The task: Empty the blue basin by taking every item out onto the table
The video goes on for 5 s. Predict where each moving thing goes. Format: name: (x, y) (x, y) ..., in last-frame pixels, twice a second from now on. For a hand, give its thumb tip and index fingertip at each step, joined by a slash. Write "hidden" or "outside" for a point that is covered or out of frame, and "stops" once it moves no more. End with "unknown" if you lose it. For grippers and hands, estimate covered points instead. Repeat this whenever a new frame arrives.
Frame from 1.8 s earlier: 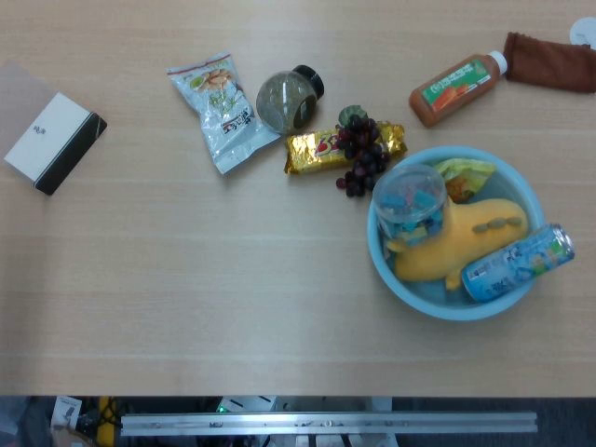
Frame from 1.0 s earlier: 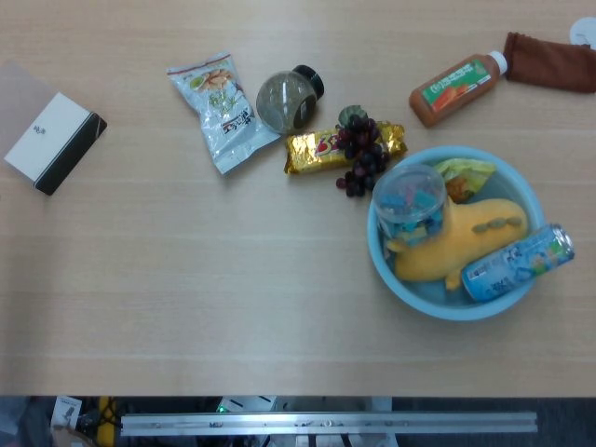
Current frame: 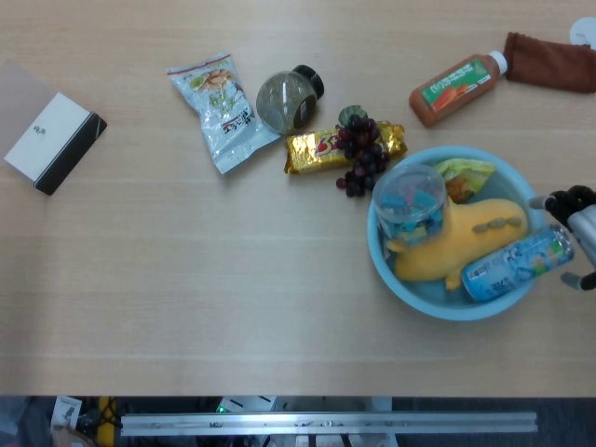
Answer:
blue drink can: (518, 263) (518, 263) (518, 263) (516, 251) (521, 217) (549, 167) (564, 126) (555, 110) (534, 102) (498, 108) (497, 112)
clear jar of colorful clips: (410, 204) (410, 204) (411, 202) (406, 194) (399, 186) stops
yellow plush toy: (454, 240) (454, 240) (455, 239) (453, 229) (448, 216) stops
green snack packet: (461, 181) (461, 181) (462, 180) (455, 170) (443, 157) stops
blue plastic basin: (456, 233) (456, 233) (457, 232) (453, 223) (448, 210) stops
five-fingered robot hand: (563, 277)/(532, 203) (556, 279)/(526, 215) (551, 278)/(527, 225) (542, 266)/(525, 216) (542, 236)/(529, 183) (573, 189)/(565, 133) (588, 148)/(584, 91) (574, 129)/(569, 76) (550, 119)/(543, 71) (512, 124)/(502, 76) (507, 129)/(499, 81)

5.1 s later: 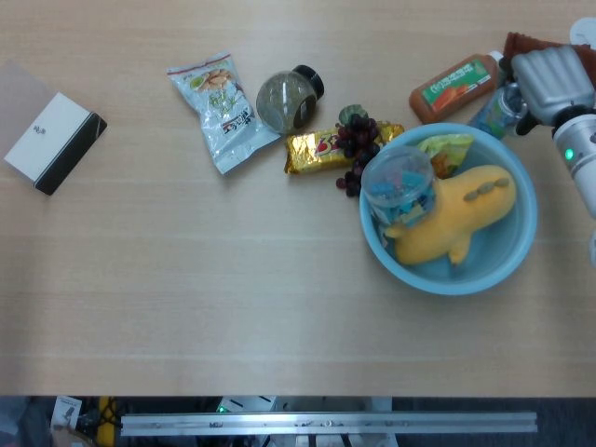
clear jar of colorful clips: (399, 186) (399, 186) (399, 186) (399, 186) (399, 186) (399, 186) (397, 185) (396, 180) (399, 161) (410, 118) (408, 87)
five-fingered robot hand: (508, 129)/(499, 82) (510, 120)/(491, 50) (483, 167)/(439, 81) (461, 210)/(400, 130) (451, 225)/(383, 158) (441, 219)/(377, 153) (427, 214)/(364, 151) (418, 209)/(360, 156) (418, 192)/(370, 139) (424, 152)/(384, 93) (417, 122)/(381, 61)

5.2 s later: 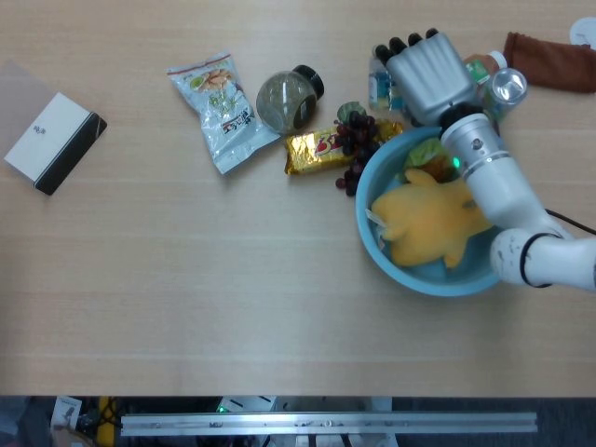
clear jar of colorful clips: (402, 81) (398, 93) (374, 82) (384, 88) stops
yellow plush toy: (438, 219) (438, 219) (438, 219) (438, 219) (438, 219) (438, 219) (437, 218) (420, 205) (392, 183) (329, 174) (284, 191)
five-fingered robot hand: (411, 115)/(375, 54) (402, 125)/(366, 47) (395, 139)/(348, 56) (425, 183)/(378, 109) (484, 223)/(436, 153) (486, 231)/(430, 162) (480, 229)/(434, 174) (462, 214)/(427, 169) (438, 195)/(410, 150) (373, 183)/(347, 139) (341, 182)/(306, 130)

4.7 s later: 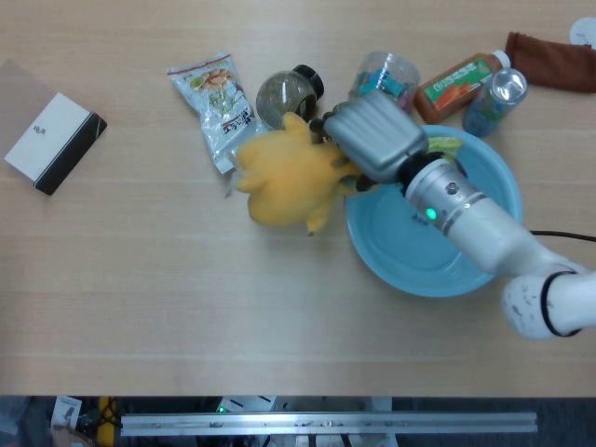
yellow plush toy: (301, 174) (272, 202) (255, 218) stops
green snack packet: (426, 161) (426, 161) (425, 161) (424, 161) (423, 162) (422, 184) (418, 210) (413, 223) stops
five-fingered robot hand: (342, 181)/(317, 139) (340, 184)/(299, 124) (383, 182)/(337, 113) (458, 181)/(420, 119) (463, 188)/(427, 132) (454, 218)/(415, 164) (448, 237)/(402, 185) (441, 240)/(390, 188) (435, 244)/(388, 196) (430, 246)/(386, 202) (426, 244)/(392, 208)

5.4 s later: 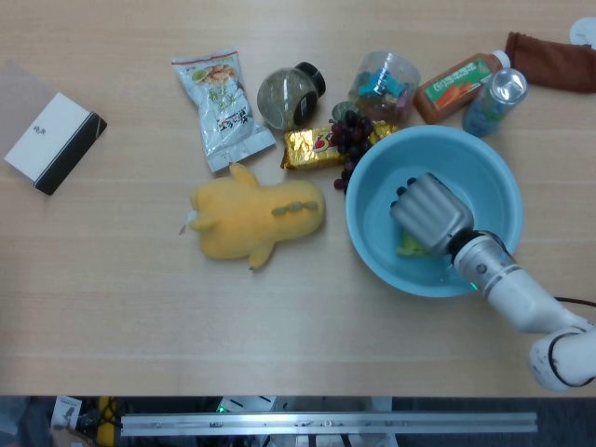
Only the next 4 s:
green snack packet: (418, 227) (413, 209) (382, 179) (337, 170) (325, 172) stops
five-fingered robot hand: (424, 241)/(398, 213) (423, 222)/(397, 190) (396, 190)/(367, 152) (358, 170)/(320, 115) (427, 150)/(386, 69) outside outside outside outside

